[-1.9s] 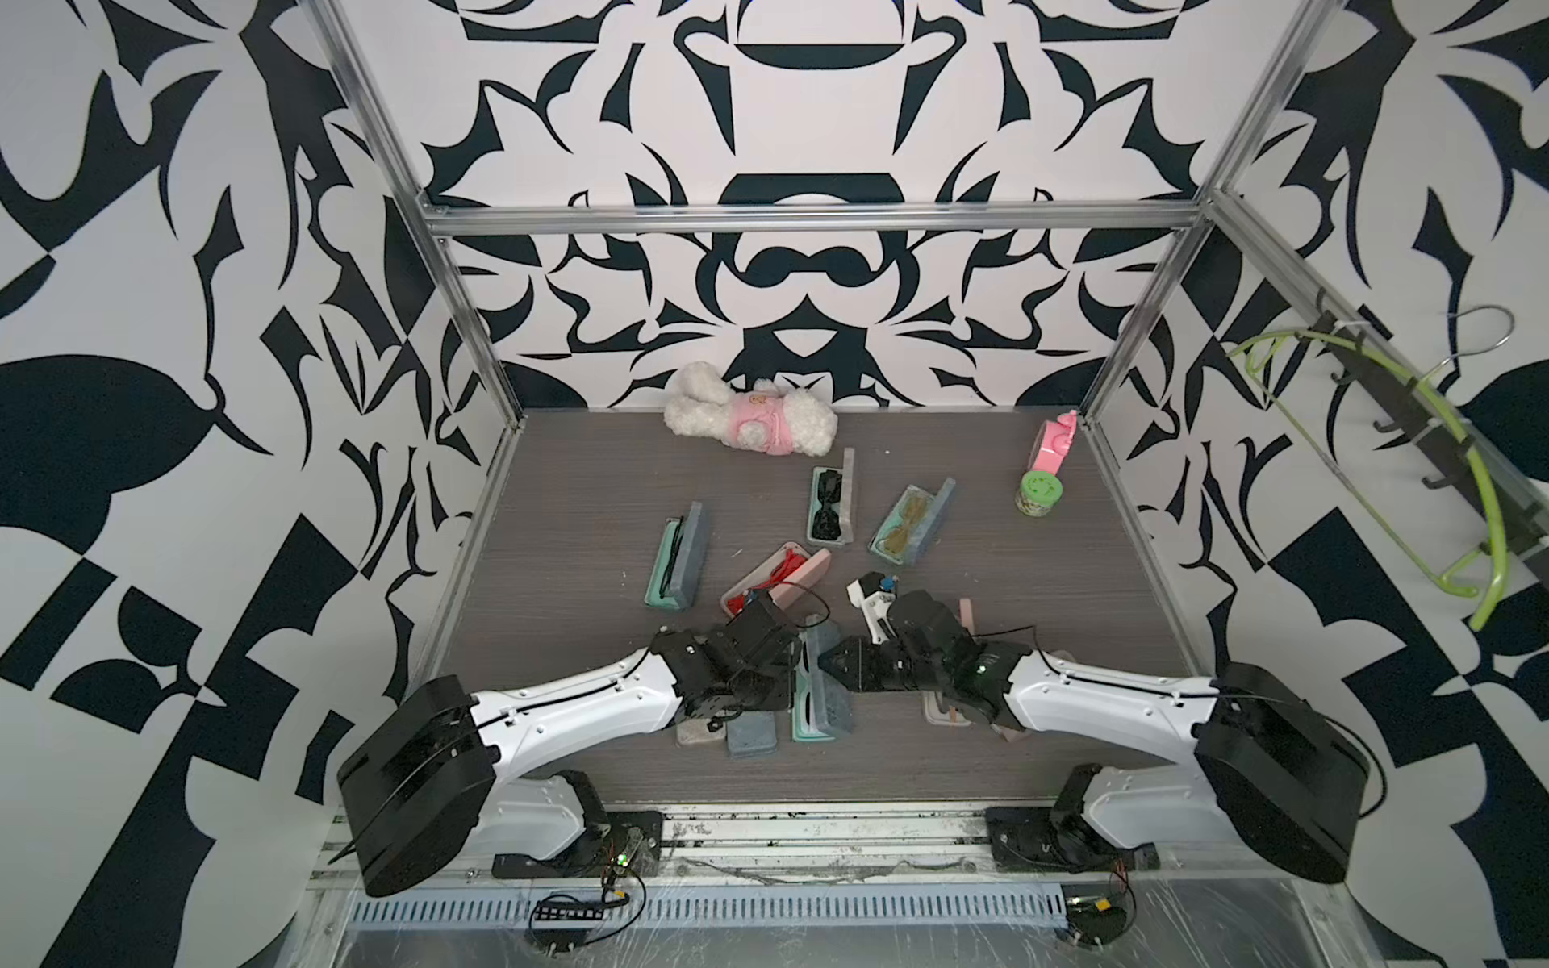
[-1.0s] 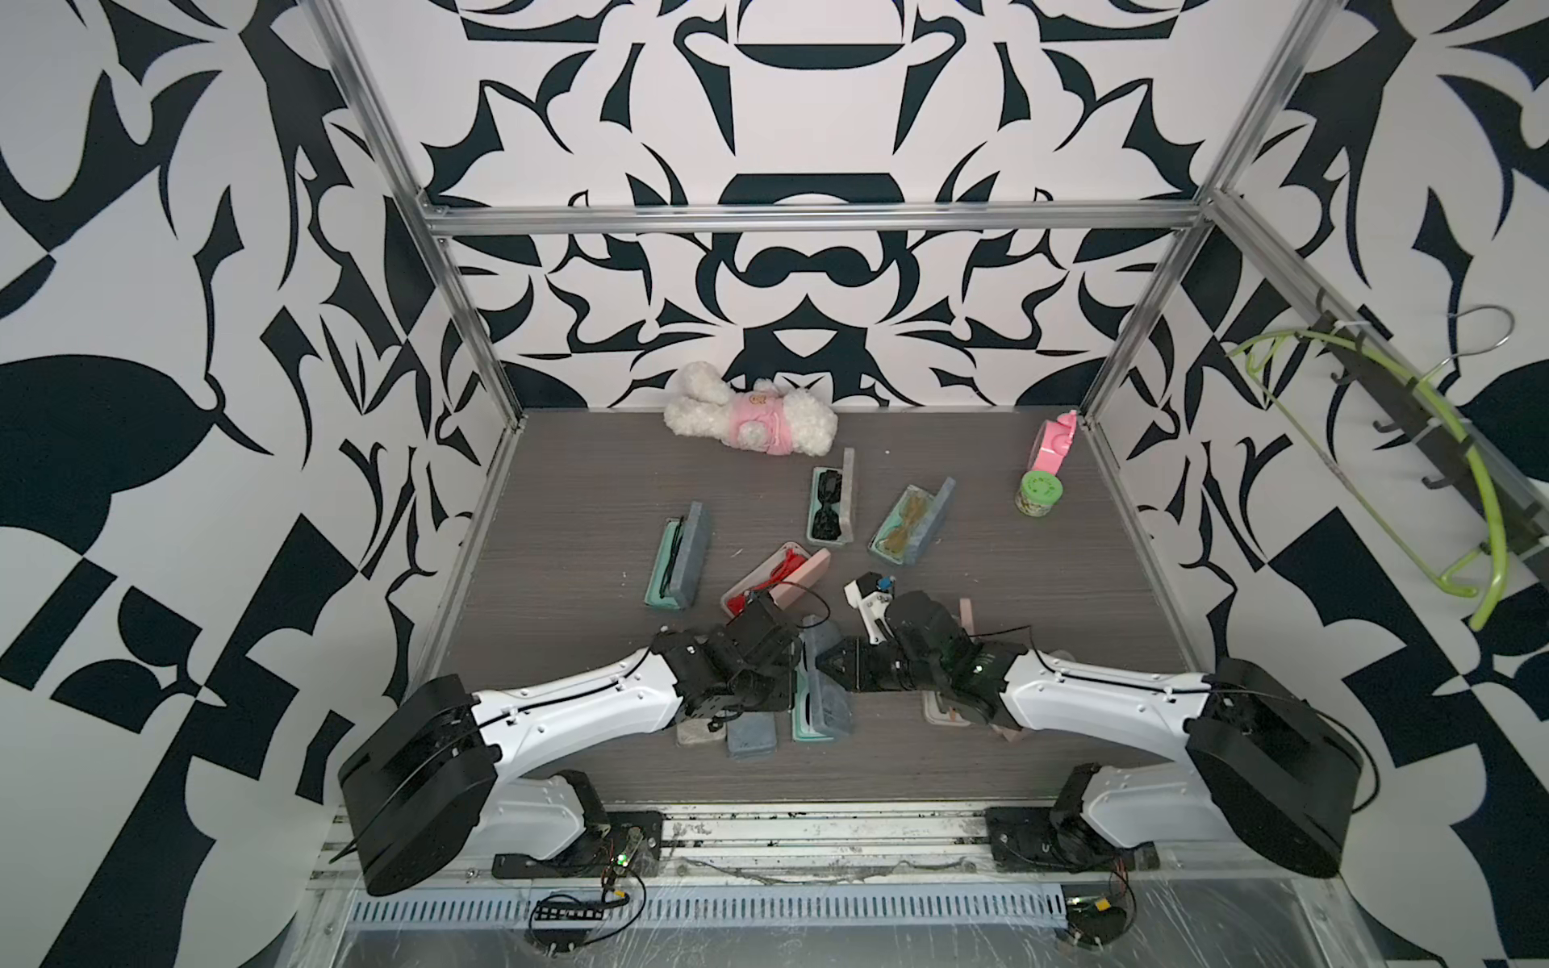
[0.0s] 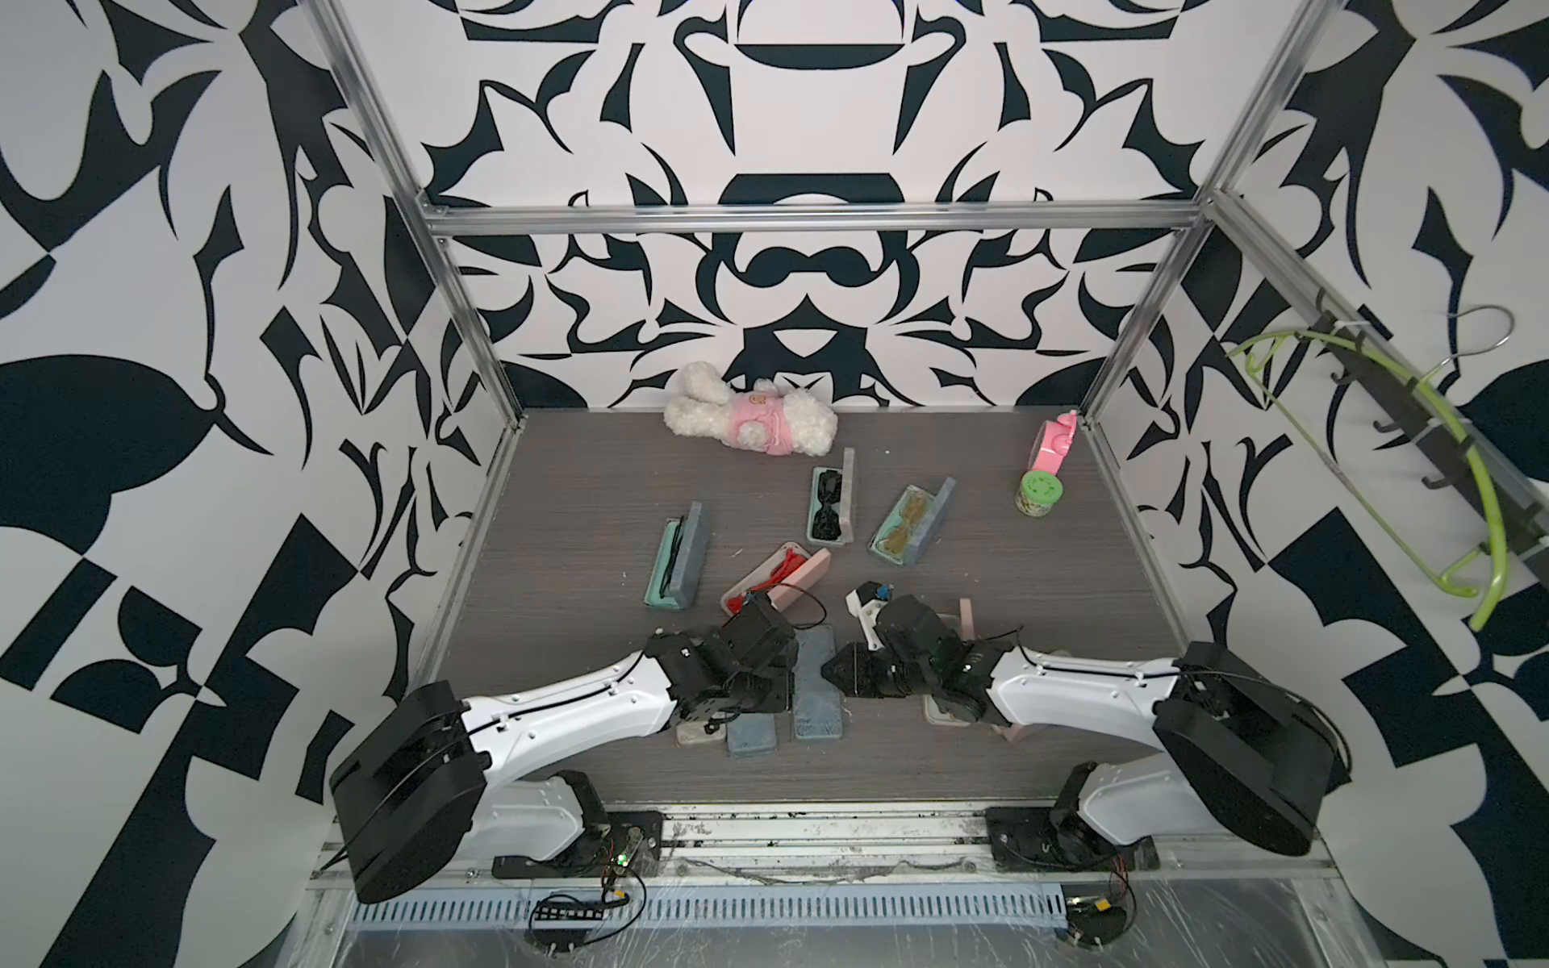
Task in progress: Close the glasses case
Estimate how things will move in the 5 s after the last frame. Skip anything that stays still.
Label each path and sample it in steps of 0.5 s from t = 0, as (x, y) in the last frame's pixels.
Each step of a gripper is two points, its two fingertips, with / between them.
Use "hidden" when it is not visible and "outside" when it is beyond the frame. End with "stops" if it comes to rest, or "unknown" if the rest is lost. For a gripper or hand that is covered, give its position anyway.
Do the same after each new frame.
grey teal-lined case with white glasses: (818, 682) (816, 682) (816, 682) (812, 682) (789, 688) stops
left gripper: (791, 680)/(789, 704) (797, 666)/(789, 694) (799, 665)/(789, 696) (791, 665)/(781, 699) (785, 665)/(777, 699) (784, 665)/(777, 699) (802, 668)/(792, 702) (838, 680)/(826, 714) (847, 679)/(835, 716) (834, 676)/(824, 713) (821, 672)/(813, 711)
right gripper: (821, 665)/(823, 675) (827, 668)/(829, 677) (826, 676)/(830, 687) (812, 672)/(817, 686) (793, 674)/(798, 689) (789, 671)/(794, 688) (838, 657)/(857, 690) (934, 653)/(942, 692) (960, 653)/(962, 690) stops

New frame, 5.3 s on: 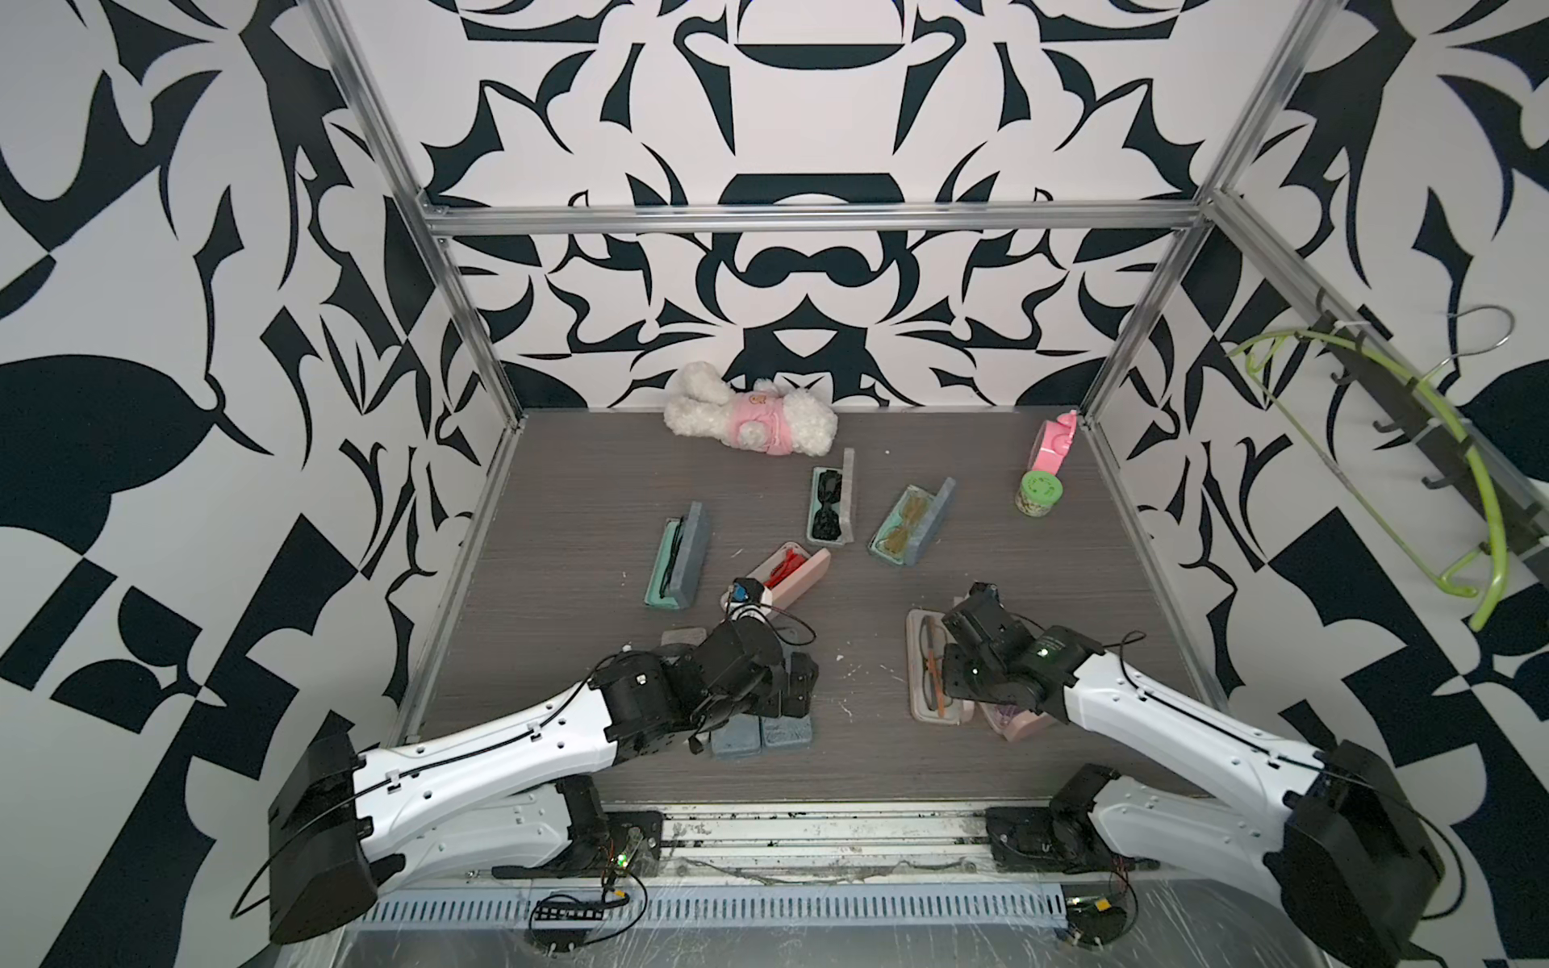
pink case with brown glasses: (939, 665) (921, 667) (898, 671) (875, 674) (857, 675) (843, 675) stops
left gripper: (813, 670)/(806, 709) (809, 670)/(802, 711) (807, 673)/(798, 714) (804, 676)/(794, 717) (800, 679)/(790, 720) (799, 680)/(789, 721) (795, 682)/(785, 723) stops
right gripper: (946, 653)/(951, 692) (928, 659)/(933, 698) (900, 663)/(907, 702) (869, 668)/(879, 707) (846, 675)/(856, 712) (833, 679)/(842, 714) (826, 680)/(834, 714) (825, 678)/(831, 712) (831, 673)/(837, 710) (836, 667)/(848, 704) (837, 658)/(861, 692)

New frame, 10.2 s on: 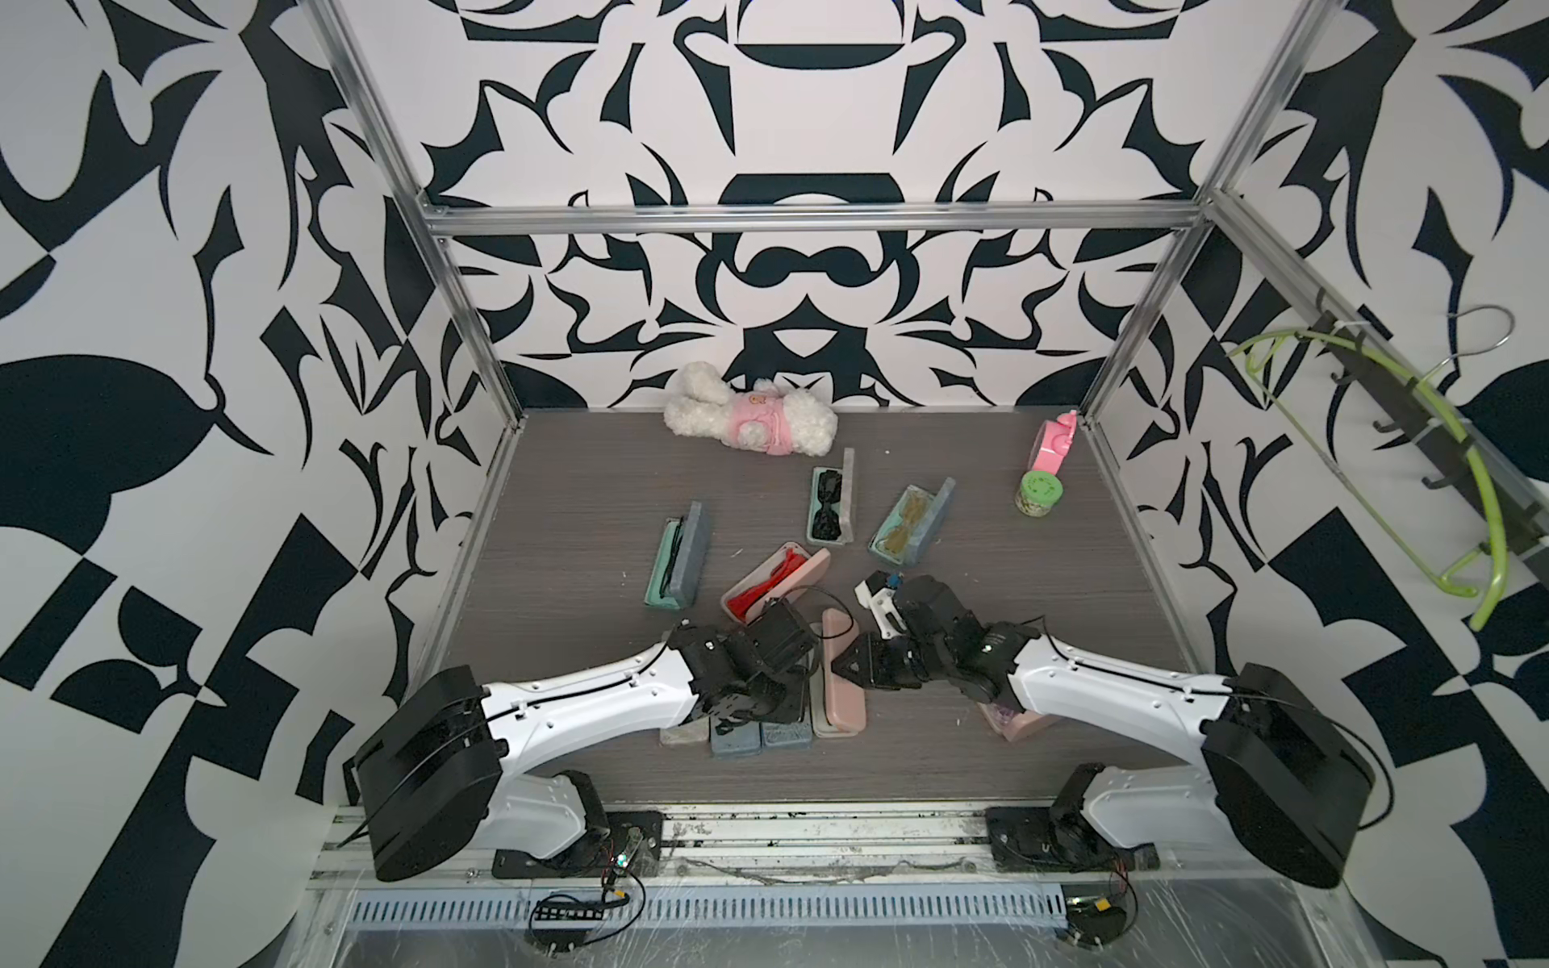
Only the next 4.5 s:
right gripper: (830, 663)/(837, 675) (825, 663)/(833, 675) (836, 661)/(844, 673) (843, 669)/(849, 681) (851, 668)/(863, 688) (877, 657)/(896, 688) (966, 641)/(978, 678) (1019, 663)/(1020, 698) (1021, 682)/(1016, 714) (1016, 685)/(1012, 716)

